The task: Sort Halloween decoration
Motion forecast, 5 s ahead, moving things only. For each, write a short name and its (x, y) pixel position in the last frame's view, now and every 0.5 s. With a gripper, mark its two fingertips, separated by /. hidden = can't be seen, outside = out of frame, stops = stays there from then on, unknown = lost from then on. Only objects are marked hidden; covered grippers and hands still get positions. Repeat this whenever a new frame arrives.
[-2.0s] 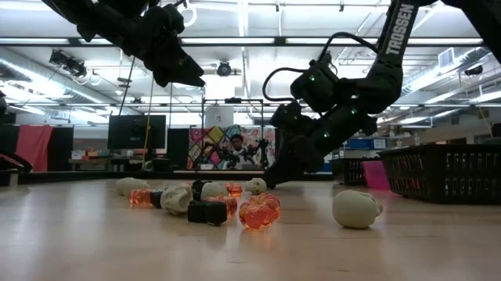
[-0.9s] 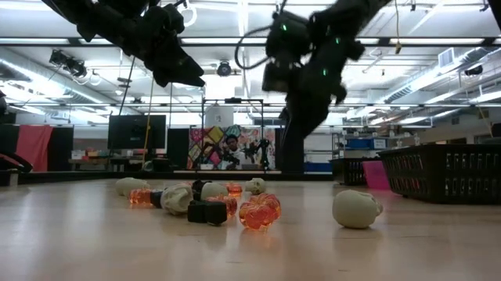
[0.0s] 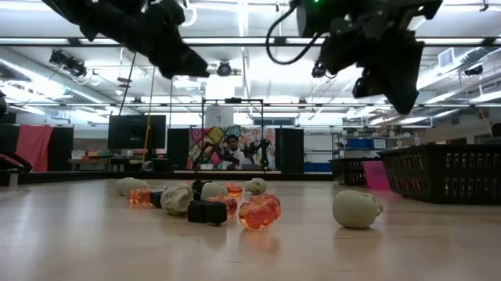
small black decoration: (403, 108) (448, 129) (435, 131) (456, 126) (447, 129) (441, 131) (436, 133) hidden hidden hidden hidden
robot's left gripper: (208, 73)/(207, 67) (214, 55)/(216, 55) (209, 59)/(213, 59) (209, 62)/(212, 62) (209, 63)/(212, 63) (209, 62)/(213, 61) (216, 50)/(218, 47) (218, 44)/(219, 41) (218, 44)/(219, 41) (218, 43)/(219, 40) (213, 32)/(213, 29)
robot's right gripper: (413, 105)/(409, 110) (459, 130)/(454, 133) (447, 129)/(441, 135) (469, 124)/(463, 130) (458, 126)/(454, 132) (452, 131)/(447, 136) (447, 133)/(443, 137) (443, 136)/(440, 139) (450, 134)/(446, 138) (445, 123)/(439, 133) (385, 101)/(382, 114)

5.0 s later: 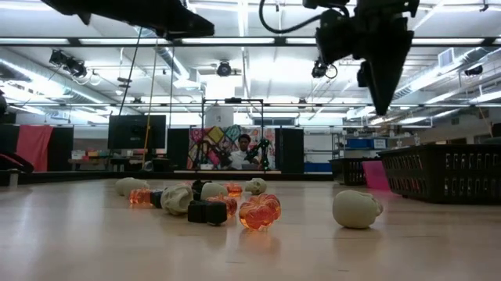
small white skull: (255, 186) (255, 186) (255, 186) (253, 186) (253, 186) (253, 186) (262, 181) (264, 162) (279, 143) (297, 120) (330, 95)
robot's left gripper: (213, 32)/(213, 29) (202, 33)/(201, 30) (197, 47)/(197, 43) (195, 52)/(195, 47) (195, 52)/(195, 47) (195, 52)/(195, 47) (195, 52)/(195, 47) (195, 52)/(195, 47) (194, 54)/(194, 49) (203, 27)/(203, 22) (202, 31)/(202, 27)
robot's right gripper: (385, 101)/(382, 114) (340, 102)/(337, 114) (263, 151)/(260, 151) (257, 195)/(253, 191) (254, 199)/(252, 195) (256, 200)/(254, 197) (267, 188)/(265, 186) (268, 170)/(265, 169) (281, 146)/(278, 144) (303, 123)/(300, 122) (337, 85)/(334, 86)

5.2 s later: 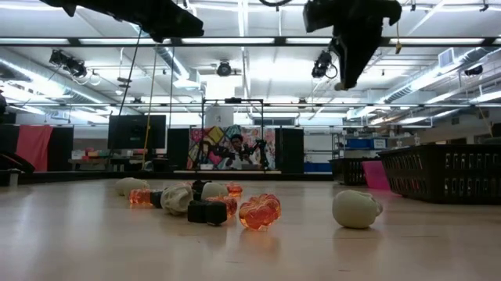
small white skull: (344, 85) (357, 104) (357, 127) (356, 137) (355, 138) (354, 139) (354, 140) (354, 140) (353, 143) (359, 152) (362, 158)
robot's left gripper: (202, 32)/(202, 27) (202, 32)/(202, 26) (202, 33)/(202, 27) (202, 33)/(202, 27) (204, 39)/(205, 33) (207, 42)/(208, 38) stops
robot's right gripper: (350, 89)/(347, 90) (364, 105)/(362, 105) (363, 139)/(363, 137) (352, 142)/(355, 139) (354, 144)/(357, 142) (354, 144)/(357, 143) (354, 145)/(357, 143) (354, 145)/(357, 143) (353, 145)/(356, 143) (361, 162)/(364, 159) (360, 165)/(363, 163)

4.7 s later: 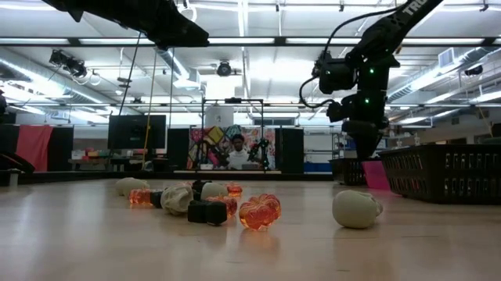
robot's left gripper: (207, 43)/(208, 38) (207, 43)/(208, 38) (207, 43)/(208, 38) (207, 43)/(208, 38) (207, 43)/(208, 38) (207, 43)/(208, 39) (203, 58)/(203, 55) (204, 72)/(205, 71) (202, 77)/(204, 76) stops
robot's right gripper: (361, 165)/(364, 163) (360, 165)/(363, 163) (359, 165)/(363, 163) (360, 162)/(365, 159) (328, 127)/(333, 126) (303, 101)/(307, 104) (276, 68)/(277, 76) (261, 54)/(259, 64) (222, 110)/(222, 112) (225, 184)/(226, 180) (228, 195)/(229, 191)

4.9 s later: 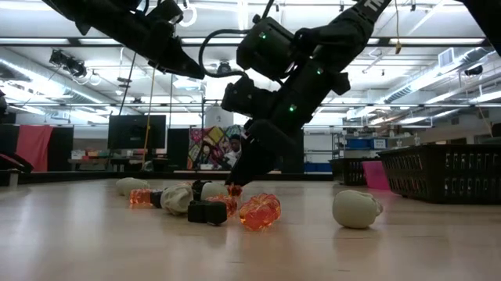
translucent orange pumpkin: (233, 188) (235, 188) (238, 187) (240, 187) (244, 160) (253, 121) (278, 88) (313, 96) (346, 113) (379, 131) (386, 136)
robot's right gripper: (228, 195)/(229, 190) (229, 195)/(230, 191) (235, 191)/(235, 189) (236, 189)/(236, 187) (237, 182)/(238, 179) (247, 119)/(248, 119) (271, 78)/(271, 80) (322, 102)/(322, 102) (358, 114)/(358, 113) (385, 135)/(384, 133) (386, 141)/(387, 138)

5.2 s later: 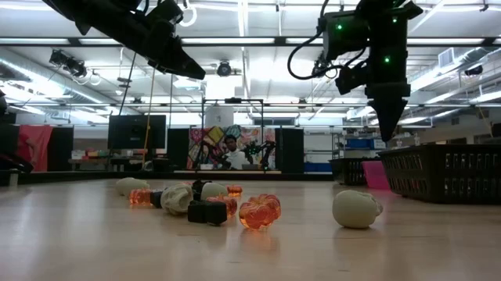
robot's right gripper: (386, 141)/(386, 138) (384, 141)/(384, 139) (376, 143)/(377, 141) (390, 173)/(391, 170) (384, 174)/(385, 172) (383, 174)/(385, 172) (380, 167)/(383, 164) (327, 126)/(331, 127) (262, 136)/(260, 139) (224, 156)/(222, 155) (230, 199)/(228, 194)

